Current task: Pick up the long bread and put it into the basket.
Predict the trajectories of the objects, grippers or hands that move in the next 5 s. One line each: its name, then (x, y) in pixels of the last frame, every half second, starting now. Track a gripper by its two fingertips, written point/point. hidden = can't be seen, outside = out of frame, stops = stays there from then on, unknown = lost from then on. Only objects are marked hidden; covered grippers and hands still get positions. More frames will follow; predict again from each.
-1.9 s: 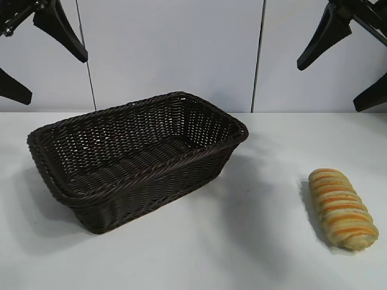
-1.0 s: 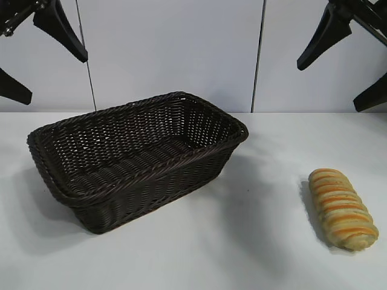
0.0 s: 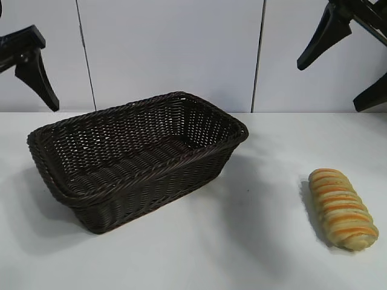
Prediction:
dark wicker basket: (138, 160) (138, 160) (136, 162) (144, 161) (162, 127) (185, 160) (186, 165) stops
left gripper: (56, 109)/(0, 138) (73, 156)/(9, 189) (57, 188)/(40, 195) (64, 172)/(46, 174) (85, 129)/(64, 132) (110, 155)/(90, 159) (126, 151)/(83, 159) (135, 119)/(80, 136) (110, 75)/(50, 89) (105, 60)/(43, 76) (100, 65)/(38, 80)

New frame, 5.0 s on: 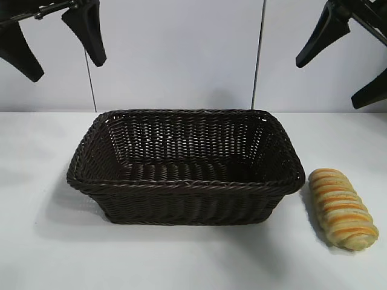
right gripper: (298, 65)/(354, 106) (298, 65)/(354, 106) (298, 66)/(353, 106) (298, 66)/(353, 106) (300, 60)/(355, 98) (302, 54)/(358, 90) (338, 86)/(381, 110) (348, 134)/(386, 153) (346, 170)/(386, 187) (336, 195)/(386, 211) (340, 199)/(378, 212)

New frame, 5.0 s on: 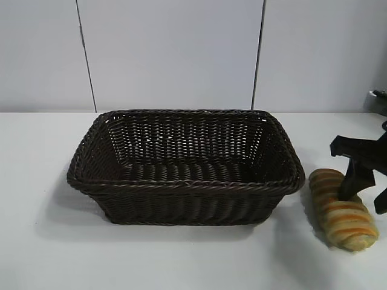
long striped bread: (342, 209) (330, 207) (336, 162) (339, 118) (276, 105) (249, 93) (224, 129) (214, 158) (214, 167) (213, 170) (213, 170)
right gripper: (341, 199)/(377, 211) (324, 204)/(340, 210) (330, 157)/(348, 162) (334, 112)/(353, 116) (272, 98)/(289, 98) (249, 91)/(261, 85) (225, 127)/(236, 120) (213, 158)/(226, 149) (203, 162)/(234, 146) (192, 95)/(235, 84) (218, 34)/(278, 34)

